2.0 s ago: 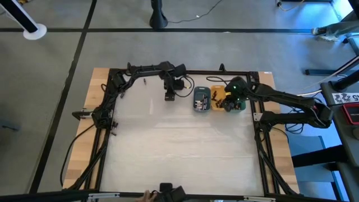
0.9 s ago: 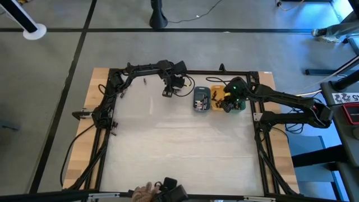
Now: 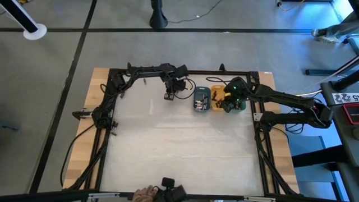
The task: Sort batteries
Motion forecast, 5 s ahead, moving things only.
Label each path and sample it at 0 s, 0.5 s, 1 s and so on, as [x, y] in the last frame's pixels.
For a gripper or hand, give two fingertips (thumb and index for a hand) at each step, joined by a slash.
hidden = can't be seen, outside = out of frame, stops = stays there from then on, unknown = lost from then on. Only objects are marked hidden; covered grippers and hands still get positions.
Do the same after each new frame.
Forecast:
silver and black battery: [176, 91] [177, 90] hidden hidden hidden hidden [200, 100] stops
hand on the left: [156, 189]/[151, 186] [153, 197]/[148, 193] outside outside outside outside outside outside [150, 195]/[145, 191] [151, 195]/[147, 192] [151, 196]/[148, 192]
robot's left gripper: [172, 91]/[172, 92] [171, 90]/[170, 90] [200, 98]/[200, 98] [199, 95]/[199, 95] [199, 97]/[200, 98] [197, 96]/[200, 100] [174, 86]/[175, 90] [177, 84]/[178, 88] [176, 87]/[176, 91] [175, 90]/[175, 93] [175, 90]/[175, 91]

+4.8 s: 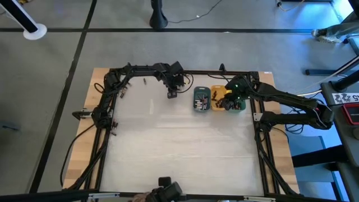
black and copper battery: [178, 90] [185, 93] [198, 97] [213, 100] [216, 98] [217, 98] [216, 95] [218, 95] [220, 96] hidden [217, 100]
robot's left gripper: [175, 91]/[175, 91] [174, 88]/[174, 88] [200, 104]/[200, 104] [212, 102]/[212, 102] [214, 99]/[214, 100] [216, 98]/[216, 98] [215, 98]/[215, 99] [200, 94]/[201, 100] [174, 94]/[176, 100] [158, 93]/[160, 100] [147, 84]/[152, 88]
robot's right gripper: [222, 100]/[225, 96] [224, 101]/[227, 97] [215, 99]/[216, 95] [220, 97]/[219, 92] [220, 97]/[219, 92] [218, 97]/[217, 92] [217, 95]/[217, 94] [218, 90]/[218, 90] [219, 98]/[219, 97] [216, 98]/[220, 94] [217, 90]/[221, 85]

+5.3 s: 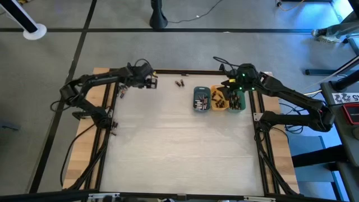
slim dark battery: hidden [145, 81] [145, 81] [162, 86] [178, 92] [188, 96] [195, 99] [200, 101] [199, 101] [197, 101] [202, 99]
robot's left gripper: [142, 83]/[148, 84] [142, 81]/[148, 80] [142, 83]/[147, 83] [145, 84]/[145, 84] [172, 92]/[173, 92] [193, 96]/[193, 97] [197, 100]/[197, 100] [198, 102]/[198, 102] [198, 102]/[198, 103] [197, 101]/[197, 102] [191, 95]/[193, 100]
robot's right gripper: [217, 89]/[221, 84] [216, 92]/[220, 87] [216, 92]/[220, 87] [217, 94]/[221, 89] [210, 98]/[211, 92] [206, 97]/[206, 92] [202, 101]/[201, 95] [199, 102]/[198, 96] [195, 102]/[194, 97] [194, 101]/[194, 100] [199, 98]/[199, 97]

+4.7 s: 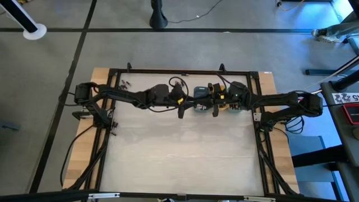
slim dark battery: [196, 101] [206, 98] [213, 99] stops
black and copper battery: [178, 84] hidden hidden hidden hidden [178, 84] hidden [178, 84] [178, 84] [178, 84] [185, 89]
hand on the left: outside outside outside outside outside outside outside [162, 174]/[153, 178] [161, 176]/[153, 179] [156, 190]/[150, 187] outside
robot's left gripper: [196, 99]/[197, 102] [187, 96]/[189, 101] [186, 96]/[189, 101] [183, 97]/[187, 101] [180, 95]/[184, 99] [170, 75]/[174, 80] [176, 77]/[178, 83] [177, 77]/[176, 83] [177, 81]/[176, 86] [172, 89]/[172, 89] [182, 92]/[182, 93]
robot's right gripper: [194, 101]/[194, 100] [207, 96]/[208, 96] [217, 95]/[218, 94] [217, 97]/[218, 96] [215, 97]/[220, 93] [216, 88]/[221, 85] [221, 86]/[225, 82] [220, 86]/[224, 81] [220, 89]/[224, 84] [220, 88]/[224, 83] [224, 86]/[229, 81]

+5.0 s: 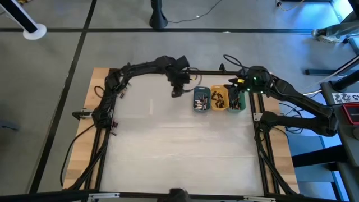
black and copper battery: [185, 89] hidden hidden hidden hidden hidden [203, 90] [193, 96] [193, 99] [193, 98] hidden
robot's left gripper: [182, 92]/[182, 93] [220, 94]/[220, 95] [230, 93]/[230, 94] [229, 97]/[230, 97] [226, 81]/[226, 82] [219, 83]/[218, 84] [199, 95]/[199, 96] [192, 98]/[192, 99] [193, 99]/[193, 100] [193, 100]/[193, 101] [192, 97]/[192, 101]
robot's right gripper: [224, 86]/[229, 81] [229, 84]/[234, 80] [232, 83]/[237, 79] [233, 84]/[238, 80] [238, 84]/[243, 80] [229, 89]/[232, 83] [213, 95]/[213, 89] [197, 98]/[198, 91] [192, 100]/[192, 91] [191, 97]/[191, 93] [197, 91]/[197, 90]

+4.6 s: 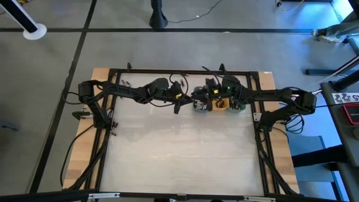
black and copper battery: [193, 98] hidden hidden hidden [233, 101] stops
black and copper battery: [182, 83] [182, 83] [182, 83] [182, 83] [182, 83] [182, 83] [182, 83] [182, 83] [182, 83] [182, 84] [190, 83]
robot's left gripper: [193, 100]/[193, 101] [189, 94]/[190, 99] [178, 95]/[181, 99] [178, 96]/[181, 101] [177, 93]/[180, 98] [178, 77]/[180, 82] [182, 76]/[180, 82] [184, 80]/[181, 85] [177, 84]/[176, 87] [178, 85]/[177, 86] [190, 83]/[190, 84]
robot's right gripper: [191, 96]/[191, 94] [202, 88]/[202, 86] [230, 90]/[231, 90] [232, 97]/[235, 96] [231, 94]/[236, 91] [227, 81]/[232, 79] [230, 86]/[235, 84] [231, 87]/[236, 85] [231, 89]/[236, 86] [229, 89]/[233, 87] [217, 79]/[219, 75]

